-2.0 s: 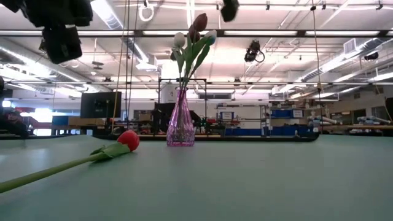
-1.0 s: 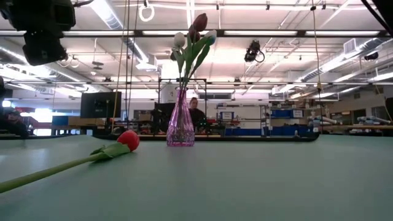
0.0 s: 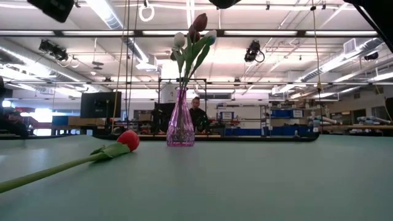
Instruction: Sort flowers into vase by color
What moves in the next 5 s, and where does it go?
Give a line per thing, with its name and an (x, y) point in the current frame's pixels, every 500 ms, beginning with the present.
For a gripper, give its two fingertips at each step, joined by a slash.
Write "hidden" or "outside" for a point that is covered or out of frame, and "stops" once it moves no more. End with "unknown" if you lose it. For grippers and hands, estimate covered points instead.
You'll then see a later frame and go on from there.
green flower stem: hidden hidden (23, 7) hidden hidden (19, 11) (45, 16) (60, 21) (67, 24) (75, 26) (83, 28)
robot's left gripper: outside (55, 5)/outside outside outside outside outside outside outside outside outside outside

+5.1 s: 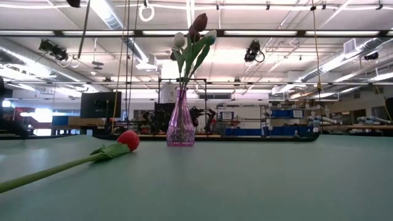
green flower stem: (84, 29) (84, 25) (52, 14) hidden hidden hidden hidden hidden hidden hidden hidden

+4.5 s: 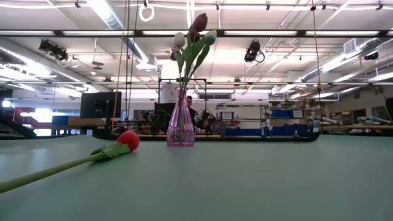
red tulip with green stem: (84, 160) (84, 160) (84, 160) (84, 160) (84, 160) (84, 160) (83, 161) (83, 163) (87, 142) (87, 70) (80, 41)
robot's left gripper: outside outside outside outside (126, 63)/(145, 46) (110, 109)/(135, 96) (101, 147)/(143, 133) (95, 162)/(117, 157) (113, 148)/(113, 148) (108, 71)/(108, 71) (108, 39)/(109, 39)

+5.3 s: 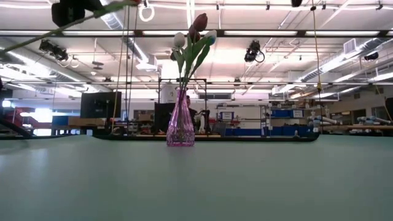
robot's left gripper: (104, 15)/(104, 14) outside outside outside outside outside outside outside outside outside (80, 2)/(80, 2)
robot's right gripper: outside outside/(224, 7) (226, 2)/(228, 8) outside/(234, 0) outside outside outside outside outside outside (270, 16)/(270, 16)

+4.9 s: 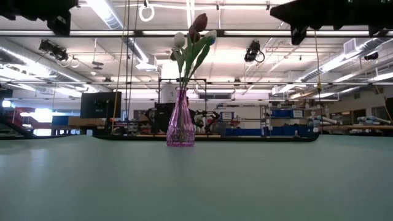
robot's left gripper: (75, 0)/(75, 0) (88, 8)/(88, 8) (89, 27)/(89, 27) (95, 30)/(95, 30) (96, 33)/(96, 33) (96, 39)/(96, 39) (96, 44)/(96, 44) stops
robot's right gripper: (271, 10)/(271, 10) (274, 18)/(274, 18) (285, 37)/(285, 38) (293, 33)/(293, 33) (309, 39)/(309, 39) (304, 54)/(304, 54) (303, 52)/(303, 53) stops

